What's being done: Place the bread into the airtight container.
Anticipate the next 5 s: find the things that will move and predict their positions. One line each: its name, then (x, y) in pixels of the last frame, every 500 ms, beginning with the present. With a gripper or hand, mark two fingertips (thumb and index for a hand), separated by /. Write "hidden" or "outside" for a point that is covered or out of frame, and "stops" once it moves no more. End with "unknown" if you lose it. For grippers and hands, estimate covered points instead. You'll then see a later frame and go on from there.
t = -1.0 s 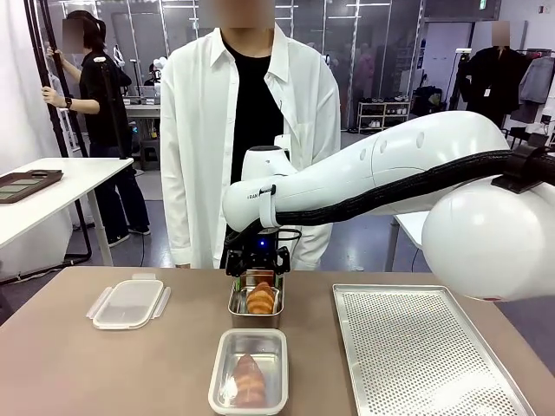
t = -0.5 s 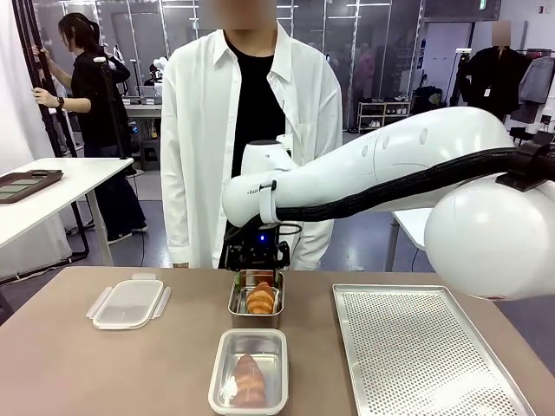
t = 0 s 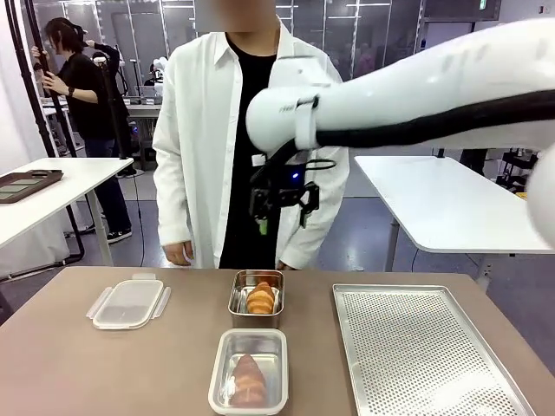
clear plastic lid with latches: (128, 303) (168, 281) (207, 259) (231, 260) (244, 275) (257, 290) stops
human hand on the left: (192, 258)/(188, 265) (198, 242)/(191, 251) (204, 226)/(195, 237) (213, 236)/(203, 245) (225, 261)/(215, 269) (236, 287)/(226, 292) (250, 313)/(242, 319) (256, 320)/(249, 327) outside outside outside
human hand on the right: (279, 270)/(284, 277) (286, 258)/(288, 273) (294, 246)/(292, 268) (293, 252)/(291, 276) (286, 270)/(288, 293) (280, 287)/(285, 309) (261, 271)/(263, 286) (253, 270)/(255, 284) outside outside outside
robot's right gripper: (300, 229)/(264, 233) (368, 186)/(332, 192) (478, 121)/(441, 131) outside stops

